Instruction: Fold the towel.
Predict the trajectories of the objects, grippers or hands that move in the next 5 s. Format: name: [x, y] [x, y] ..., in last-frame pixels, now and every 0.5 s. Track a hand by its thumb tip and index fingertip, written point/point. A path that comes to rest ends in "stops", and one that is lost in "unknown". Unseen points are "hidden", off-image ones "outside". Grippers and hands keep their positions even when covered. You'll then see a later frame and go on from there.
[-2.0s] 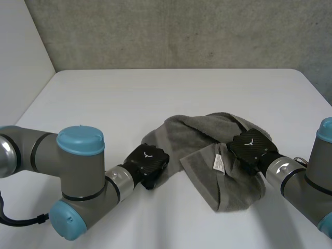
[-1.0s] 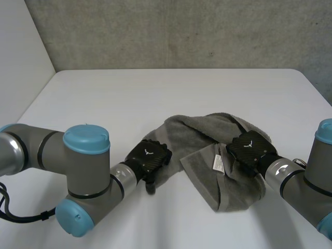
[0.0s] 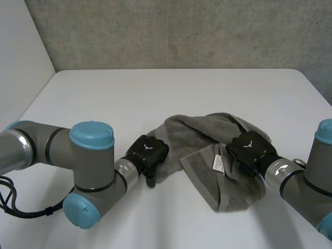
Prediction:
gray towel: [211, 155] [211, 155] [211, 155] [218, 162] [209, 57] [176, 61] [177, 149] [169, 162] [157, 176] stops
left five-fingered robot hand: [151, 185]/[161, 161] [151, 178]/[160, 160] [150, 172]/[158, 159] [137, 138]/[146, 125] [110, 43]/[115, 28] [83, 76]/[86, 63] [93, 159]/[101, 147] [99, 151]/[109, 130] [130, 141]/[142, 105] [133, 145]/[143, 122] [135, 146]/[143, 130]
right five-fingered robot hand: [243, 169]/[230, 152] [244, 168]/[230, 151] [244, 168]/[230, 151] [266, 155]/[244, 139] [260, 0]/[242, 0] [248, 66]/[232, 54] [234, 146]/[215, 133] [227, 148]/[206, 134] [221, 159]/[201, 146] [218, 165]/[199, 154] [216, 168]/[198, 157]

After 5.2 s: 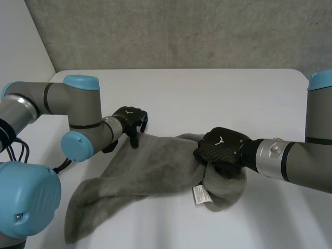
gray towel: [157, 176] [157, 176] [157, 176] [157, 176] [157, 176] [158, 175] [158, 175] [158, 175] [158, 175] [155, 172] [179, 170]
left five-fingered robot hand: [135, 146]/[142, 131] [135, 142]/[143, 127] [136, 146]/[143, 133] [136, 146]/[143, 133] [136, 145]/[143, 131] [137, 146]/[143, 134] [137, 142]/[142, 134] [135, 153]/[144, 131] [135, 147]/[141, 136] [136, 132]/[141, 127] [116, 122]/[123, 120]
right five-fingered robot hand: [216, 169]/[198, 157] [216, 170]/[198, 159] [216, 172]/[198, 160] [216, 172]/[198, 160] [216, 172]/[198, 161] [216, 173]/[198, 162] [216, 174]/[198, 163] [217, 175]/[198, 164] [217, 176]/[199, 166] [220, 166]/[200, 154] [264, 153]/[243, 142]

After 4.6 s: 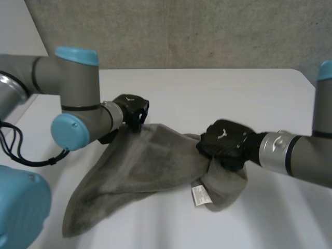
gray towel: [154, 171] [186, 169] [237, 73] [200, 108] [180, 141] [172, 131] [172, 135] [151, 85] [147, 112] [151, 138] [154, 144]
left five-fingered robot hand: [136, 129]/[142, 123] [112, 120]/[118, 119] [116, 22]/[119, 2] [136, 91]/[143, 74] [158, 138]/[167, 125] [142, 107]/[148, 93] [128, 109]/[133, 94] [111, 84]/[116, 68] [106, 112]/[113, 98] [106, 133]/[115, 120] [106, 136]/[115, 124]
right five-fingered robot hand: [221, 162]/[201, 150] [275, 151]/[253, 141] [234, 30]/[219, 6] [201, 55]/[179, 29] [176, 100]/[149, 73] [206, 123]/[181, 105] [210, 116]/[194, 99] [189, 92]/[173, 74] [194, 118]/[174, 101] [211, 141]/[192, 114] [226, 161]/[214, 127]

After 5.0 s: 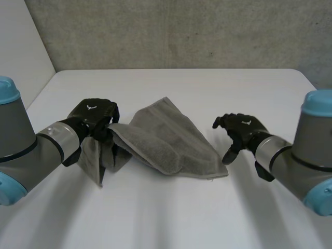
gray towel: [154, 144] [154, 145] [166, 143] [174, 145] [181, 149] [168, 113] [176, 109] [179, 114] [175, 105] [166, 102] [171, 128]
left five-fingered robot hand: [106, 136]/[115, 124] [107, 141]/[116, 128] [105, 152]/[114, 142] [98, 163]/[108, 153] [90, 174]/[100, 163] [76, 82]/[85, 71] [68, 79]/[79, 68] [67, 78]/[77, 66] [86, 87]/[95, 78] [70, 89]/[78, 77] [76, 118]/[84, 106]
right five-fingered robot hand: [226, 161]/[214, 127] [216, 167]/[205, 154] [243, 132]/[233, 119] [258, 131]/[248, 118] [269, 140]/[259, 128] [253, 76]/[241, 64] [260, 88]/[246, 74] [270, 66]/[255, 53] [246, 87]/[233, 77] [264, 97]/[250, 85] [270, 117]/[256, 104]

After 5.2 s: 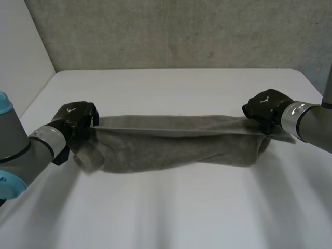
gray towel: [175, 142] [175, 142] [175, 142] [173, 129] [170, 99] [166, 122] [155, 90] [168, 121] [172, 92] [174, 122] [170, 51]
left five-fingered robot hand: [87, 135]/[95, 125] [90, 136]/[99, 126] [90, 138]/[99, 127] [80, 118]/[89, 107] [55, 66]/[65, 53] [76, 95]/[85, 87] [73, 66]/[84, 57] [58, 92]/[71, 81] [46, 53]/[60, 43] [71, 90]/[83, 82] [60, 24]/[73, 22]
right five-fingered robot hand: [264, 130]/[249, 118] [267, 148]/[241, 110] [278, 160]/[259, 124] [297, 130]/[285, 103] [330, 39]/[320, 28] [260, 74]/[248, 67] [250, 73]/[239, 67] [307, 63]/[295, 54] [327, 9]/[316, 1] [297, 67]/[287, 62] [292, 23]/[281, 22]

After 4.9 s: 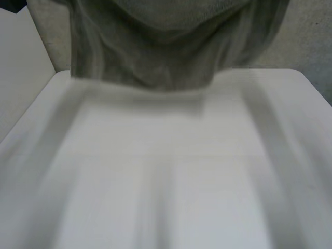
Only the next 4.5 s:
gray towel: [170, 34] [168, 118] [169, 121] [166, 91] [163, 61] [171, 101] [163, 50] [169, 67] [180, 109] [185, 131]
left five-fingered robot hand: [57, 0]/[70, 0] [73, 119]/[85, 110] [56, 88]/[68, 78] [51, 49]/[64, 42] [47, 11]/[59, 7] [64, 59]/[75, 52] [58, 15]/[70, 13] [63, 38]/[76, 35] [72, 86]/[86, 78] [86, 110]/[98, 101]
right five-fingered robot hand: [297, 0]/[285, 0] [274, 116]/[265, 110] [308, 84]/[297, 77] [313, 46]/[302, 42] [319, 8]/[307, 7] [293, 38]/[283, 32] [285, 9]/[275, 8] [299, 30]/[289, 28] [316, 67]/[308, 62] [297, 94]/[289, 88]

